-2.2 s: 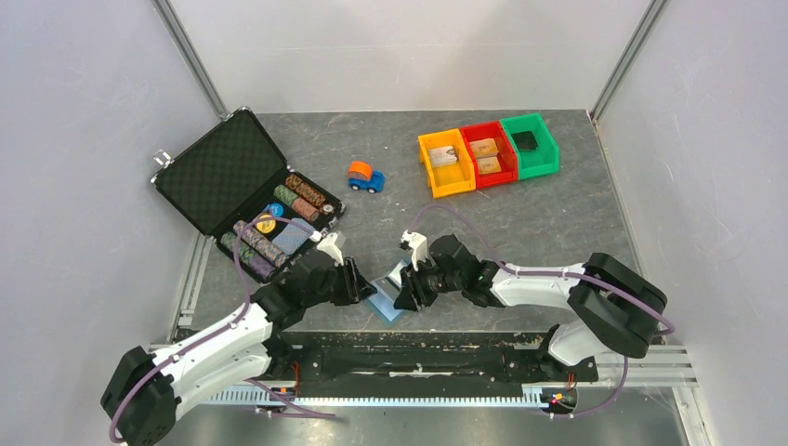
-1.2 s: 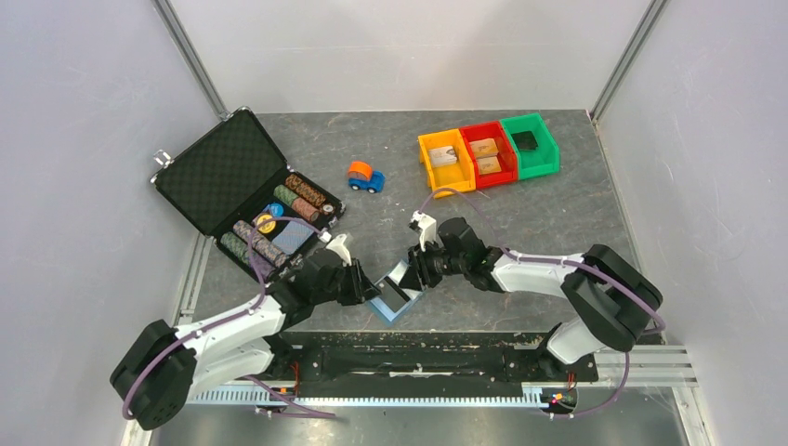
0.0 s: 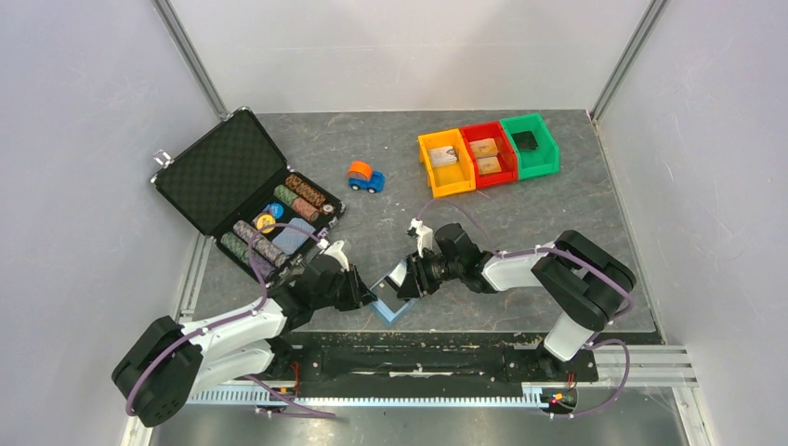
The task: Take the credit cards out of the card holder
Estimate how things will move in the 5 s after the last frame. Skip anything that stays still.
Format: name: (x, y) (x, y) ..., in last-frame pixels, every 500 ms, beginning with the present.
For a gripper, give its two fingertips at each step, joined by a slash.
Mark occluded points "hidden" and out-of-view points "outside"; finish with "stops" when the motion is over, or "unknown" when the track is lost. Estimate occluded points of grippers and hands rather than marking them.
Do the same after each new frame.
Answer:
black credit card: (389, 293) (388, 296) (400, 288) (417, 275) (414, 291) (407, 306) (404, 308) (403, 293) (401, 272) (399, 256) (399, 256)
robot's left gripper: (372, 297)/(375, 297) (372, 297)/(375, 297) (372, 297)/(375, 297) (370, 298)/(376, 297) (378, 270)/(392, 271) (393, 283)/(403, 287) (402, 289)/(402, 289) (395, 268)/(395, 268) (385, 246)/(385, 246) stops
robot's right gripper: (398, 295)/(402, 292) (401, 297)/(401, 297) (412, 289)/(412, 289) (432, 272)/(432, 272) (429, 285)/(429, 285) (417, 303)/(417, 303) (416, 303)/(416, 303) (418, 282)/(422, 271) (423, 269)/(425, 266) (422, 262)/(423, 261) (417, 261)/(417, 261)

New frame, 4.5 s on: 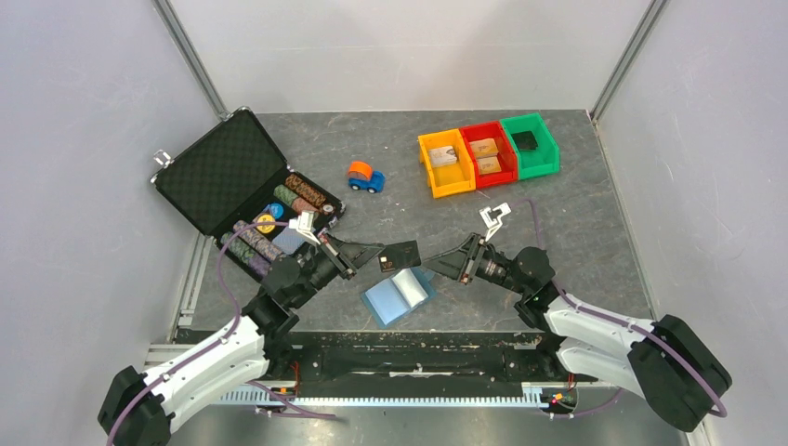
black credit card: (399, 256) (399, 256) (403, 251) (439, 215) (475, 180) (511, 144) (526, 131) (525, 131) stops
robot's left gripper: (383, 244)/(383, 244) (383, 244)/(383, 244) (380, 248)/(383, 243) (364, 257)/(379, 252) (339, 253)/(368, 260) (328, 254)/(358, 263) stops
robot's right gripper: (422, 262)/(423, 261) (417, 262)/(417, 261) (418, 260)/(418, 260) (444, 209)/(444, 209) (503, 146)/(503, 146) (541, 125)/(541, 125) (540, 132)/(540, 132) (535, 139)/(535, 139) (535, 134)/(535, 134) (537, 128)/(540, 130) (539, 125)/(544, 127)

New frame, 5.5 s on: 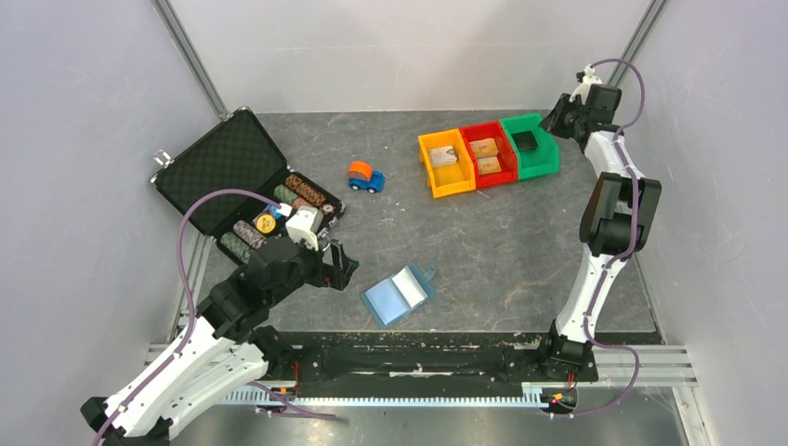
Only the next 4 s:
robot's left gripper: (325, 253)/(356, 262) (325, 253)/(356, 262) (326, 253)/(357, 262) (327, 254)/(358, 263) (326, 254)/(358, 262) (323, 251)/(354, 260) (319, 244)/(350, 253) (318, 242)/(345, 253) (312, 250)/(337, 262)
robot's right gripper: (541, 125)/(545, 125) (531, 155)/(532, 155) (527, 159)/(527, 159) (529, 153)/(530, 153) (530, 150)/(531, 150) (536, 139)/(537, 139) (496, 186)/(509, 184) (488, 222)/(518, 211) (503, 222)/(535, 218)

